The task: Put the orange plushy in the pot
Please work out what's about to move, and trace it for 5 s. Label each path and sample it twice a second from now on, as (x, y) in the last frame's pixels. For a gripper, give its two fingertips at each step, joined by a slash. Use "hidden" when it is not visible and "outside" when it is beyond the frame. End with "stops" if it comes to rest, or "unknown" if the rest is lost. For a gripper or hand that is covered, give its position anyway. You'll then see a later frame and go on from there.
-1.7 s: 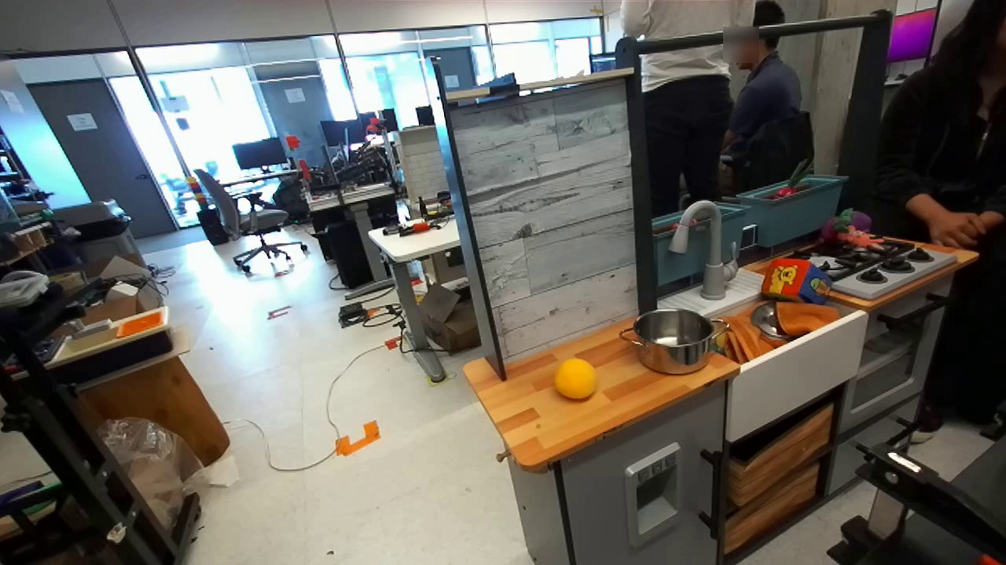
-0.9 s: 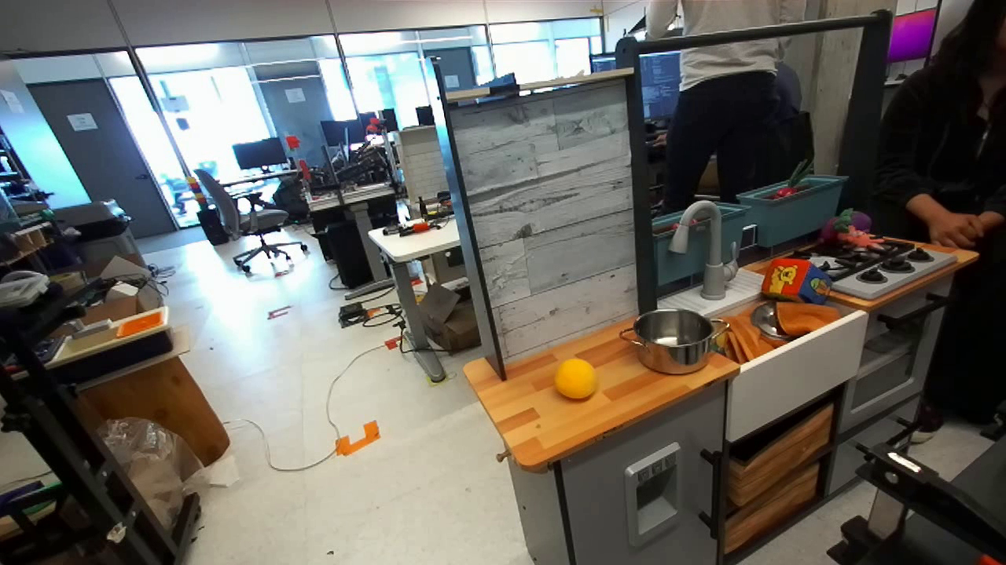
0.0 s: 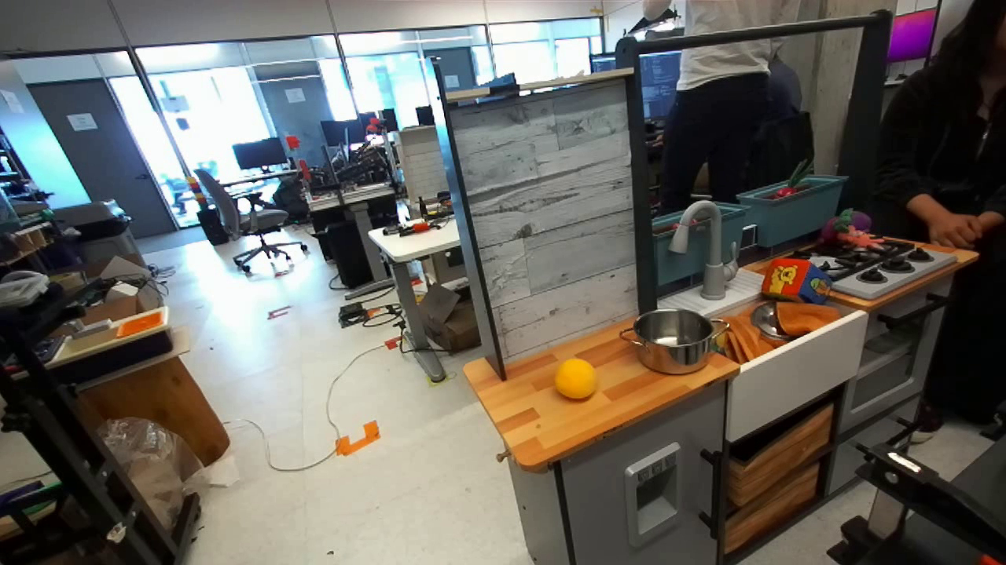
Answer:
gripper: outside outside outside/(993, 147) (867, 213)/(824, 237) (739, 258)/(708, 284) (680, 279)/(656, 309) (636, 275)/(614, 304) (637, 295)/(617, 324) (630, 327)/(612, 358) (609, 334)/(592, 366) (599, 345)/(583, 380)

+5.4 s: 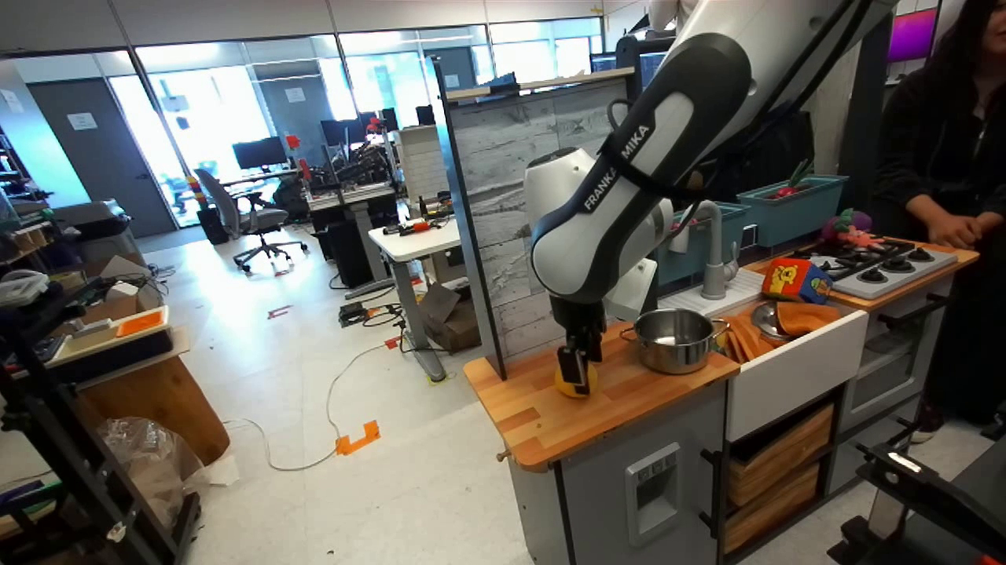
orange plush ball: (575, 378) (582, 356) (589, 335) (614, 313) (675, 291) (709, 280) (709, 278) (691, 296) (667, 326) (660, 338) (660, 340)
gripper: (595, 360)/(583, 390) (589, 374)/(585, 386) (590, 350)/(587, 357) (617, 309)/(615, 315) (685, 289)/(681, 295) (730, 283)/(726, 288) (724, 279)/(720, 284) (715, 280)/(707, 288) (712, 268)/(692, 292) (711, 264)/(688, 291) (709, 246)/(684, 272)

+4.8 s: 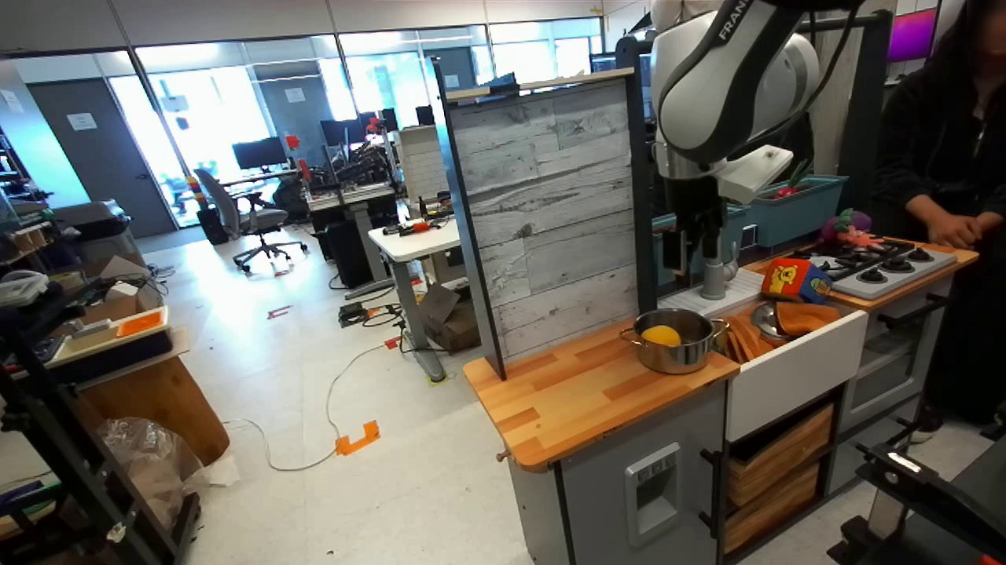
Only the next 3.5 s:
gripper: (710, 258)/(686, 284) (717, 216)/(690, 241) (743, 175)/(714, 199) (761, 154)/(731, 178) stops

